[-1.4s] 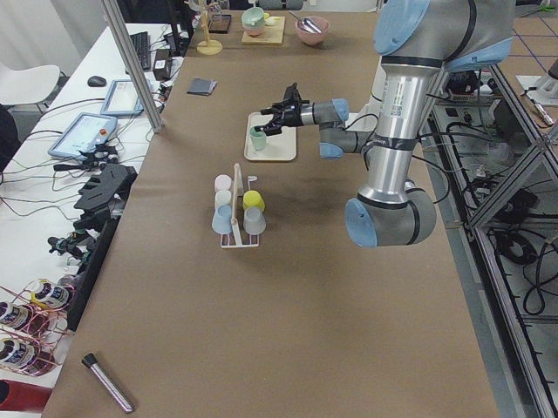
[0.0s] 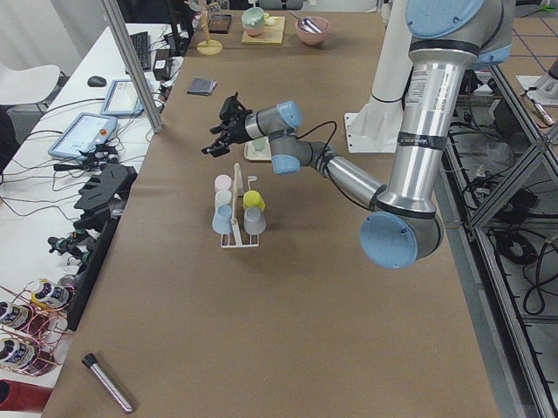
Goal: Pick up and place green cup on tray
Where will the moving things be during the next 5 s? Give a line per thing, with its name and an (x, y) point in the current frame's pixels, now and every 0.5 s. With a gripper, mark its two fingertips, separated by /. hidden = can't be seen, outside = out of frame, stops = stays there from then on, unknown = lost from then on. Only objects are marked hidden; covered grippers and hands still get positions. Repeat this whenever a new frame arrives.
robot's left gripper: (206, 151)/(214, 133) (172, 183)/(179, 160) (169, 239)/(171, 210) (183, 272)/(179, 240) (199, 277)/(190, 247) (200, 277)/(191, 247) (193, 282)/(194, 251) (195, 289)/(201, 258) (207, 299)/(208, 267) (214, 302)/(212, 272) (206, 308)/(210, 277)

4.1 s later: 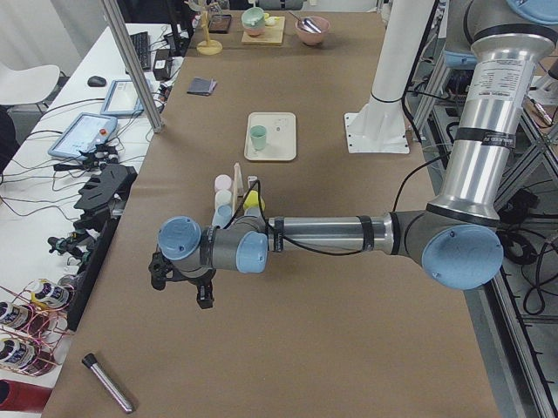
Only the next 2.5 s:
robot's left gripper: (210, 300)/(210, 269) (214, 305)/(212, 275) (204, 307)/(210, 276) (197, 306)/(206, 274) (192, 304)/(203, 273) (191, 303)/(202, 272)

